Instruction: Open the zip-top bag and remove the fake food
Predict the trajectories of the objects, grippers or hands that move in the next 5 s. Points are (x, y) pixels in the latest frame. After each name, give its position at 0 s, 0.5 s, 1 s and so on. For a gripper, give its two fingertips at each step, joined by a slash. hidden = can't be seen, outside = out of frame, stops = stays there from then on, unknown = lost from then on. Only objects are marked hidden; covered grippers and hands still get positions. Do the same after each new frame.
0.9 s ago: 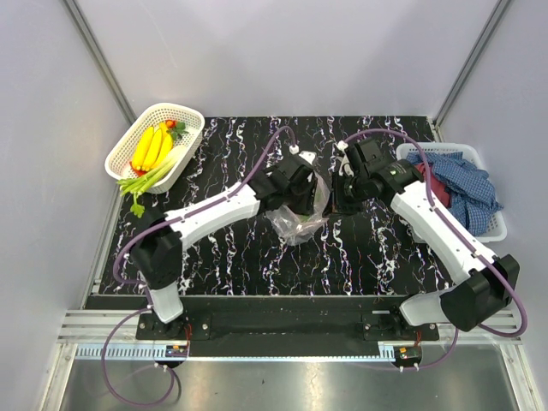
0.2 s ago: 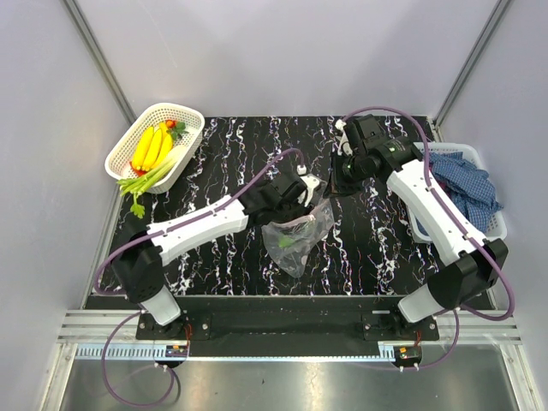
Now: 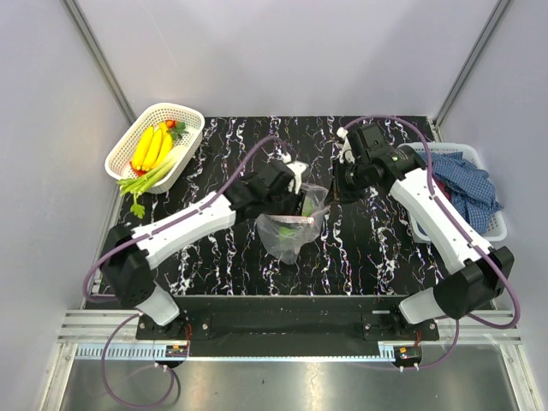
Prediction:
clear zip-top bag: (292, 223) (292, 213) (296, 218) (293, 205) (289, 195) (293, 188) (304, 184) (313, 183) (320, 189) stops
green fake vegetable: (295, 219) (298, 210) (295, 222) (293, 198) (288, 187) (292, 190) (282, 173) (233, 120) (181, 115) (176, 128) (177, 132)
robot's left gripper: (291, 219)/(301, 224) (294, 206)/(303, 211) (291, 221)/(301, 224) (283, 193)/(294, 190) (277, 186)/(287, 179) (293, 190)/(299, 180) (288, 199)/(294, 193) (231, 124)/(236, 117) (175, 115)/(179, 107) (164, 140)/(176, 119) (219, 166)/(238, 147)
robot's right gripper: (327, 203)/(327, 203) (325, 204)/(325, 204) (326, 185)/(326, 185) (320, 184)/(320, 184) (312, 200)/(312, 200) (317, 204)/(317, 204) (333, 179)/(333, 179) (340, 184)/(340, 184) (343, 186)/(343, 186) (344, 185)/(344, 185) (329, 175)/(337, 175)

